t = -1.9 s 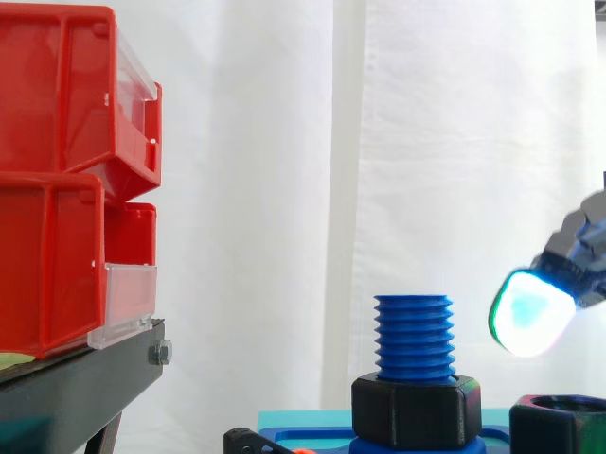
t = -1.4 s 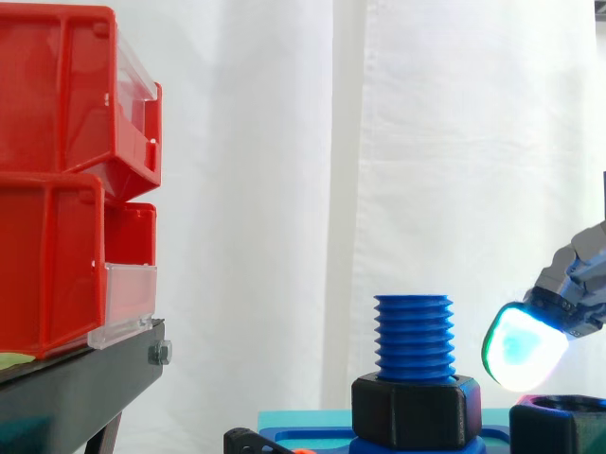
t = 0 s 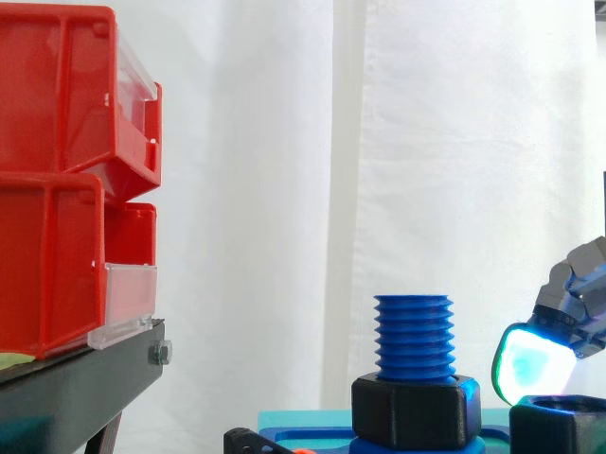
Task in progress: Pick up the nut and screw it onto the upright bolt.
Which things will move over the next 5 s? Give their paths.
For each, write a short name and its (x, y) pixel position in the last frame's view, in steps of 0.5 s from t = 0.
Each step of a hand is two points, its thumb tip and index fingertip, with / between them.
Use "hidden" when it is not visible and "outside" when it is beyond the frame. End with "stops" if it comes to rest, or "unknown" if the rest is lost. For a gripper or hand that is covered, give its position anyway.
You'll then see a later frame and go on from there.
black hex nut: (573, 428) (582, 429) (589, 428) (592, 426) (601, 411) (604, 376) (562, 271) (493, 197) (434, 153) (416, 188) (419, 226)
robot hand with glowing fingertips: (604, 388)/(521, 399) (604, 400)/(537, 406) (604, 402)/(556, 407) (604, 398)/(561, 404) (604, 380)/(571, 391) (604, 345)/(576, 362) (604, 236)/(526, 276) (530, 158)/(459, 218) (475, 113)/(403, 179) (456, 155)/(386, 206) (459, 198)/(386, 238)

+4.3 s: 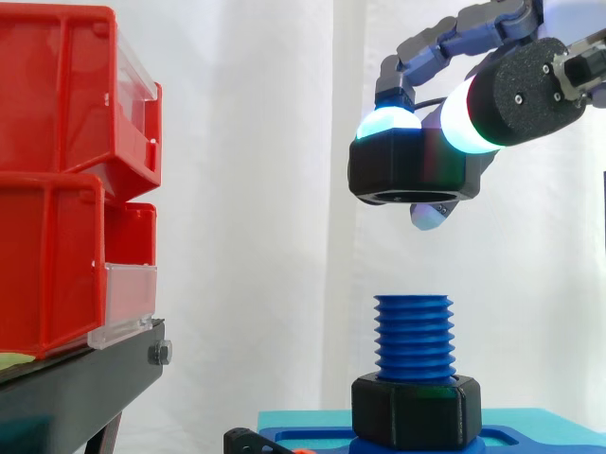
black hex nut: (415, 166) (419, 221) (419, 232) (422, 240) (418, 243) (406, 247) (403, 252) (405, 261) (393, 287) (396, 280) (406, 262)
robot hand with glowing fingertips: (454, 130)/(385, 187) (457, 193)/(387, 235) (461, 205)/(385, 242) (465, 214)/(385, 246) (459, 218)/(383, 249) (448, 225)/(375, 250) (445, 230)/(374, 252) (442, 237)/(373, 264) (411, 252)/(358, 305) (429, 270)/(365, 308) (450, 265)/(377, 299)

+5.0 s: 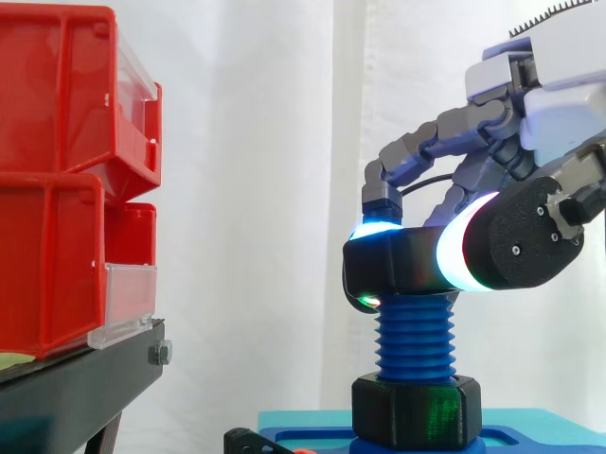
black hex nut: (406, 262) (408, 269) (409, 277) stops
robot hand with glowing fingertips: (450, 265)/(377, 299) (454, 272)/(378, 301) (457, 281)/(376, 303) (448, 292)/(373, 316) (444, 291)/(368, 323) (441, 284)/(362, 327) (438, 254)/(346, 321) (421, 156)/(314, 281) (407, 101)/(311, 265) (393, 46)/(308, 248) (382, 61)/(309, 270)

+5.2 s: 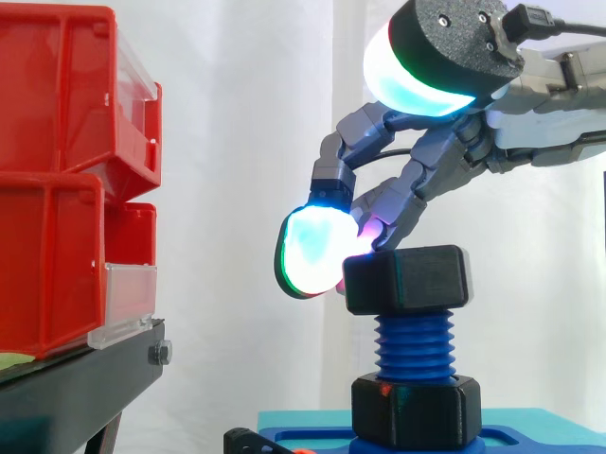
black hex nut: (407, 280) (414, 281) (418, 291) (420, 295) (420, 295) (420, 295) (420, 295) (421, 295) (422, 295) (418, 296) (414, 298)
robot hand with glowing fingertips: (378, 75)/(310, 283) (383, 92)/(323, 290) (380, 102)/(364, 270) (384, 120)/(387, 270) (383, 66)/(339, 220) (387, 35)/(298, 203) (397, 54)/(287, 236) (411, 75)/(312, 262) (426, 97)/(345, 286) (442, 134)/(389, 292) (458, 170)/(433, 298)

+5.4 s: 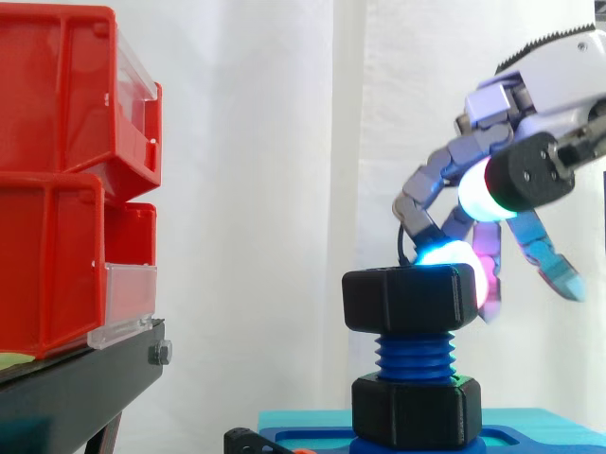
robot hand with glowing fingertips: (471, 200)/(468, 304) (451, 54)/(354, 190) (437, 92)/(330, 227) (434, 93)/(327, 249) (447, 98)/(344, 264) (454, 122)/(364, 280) (454, 130)/(385, 278) (454, 138)/(395, 278) (454, 147)/(406, 277) (441, 72)/(338, 198) (449, 77)/(310, 237)

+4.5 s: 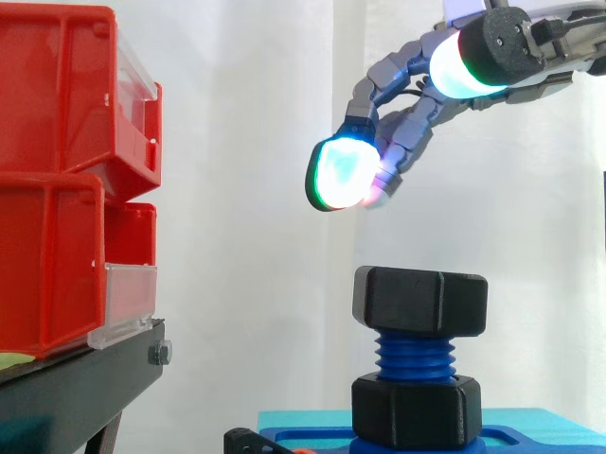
robot hand with glowing fingertips: (441, 72)/(338, 198) (449, 77)/(310, 237) (491, 123)/(328, 279) (487, 136)/(330, 281) (483, 166)/(373, 292) (484, 189)/(471, 303) (475, 134)/(408, 256) (454, 100)/(348, 230) (452, 62)/(310, 220) (457, 85)/(299, 250) (437, 119)/(286, 282)

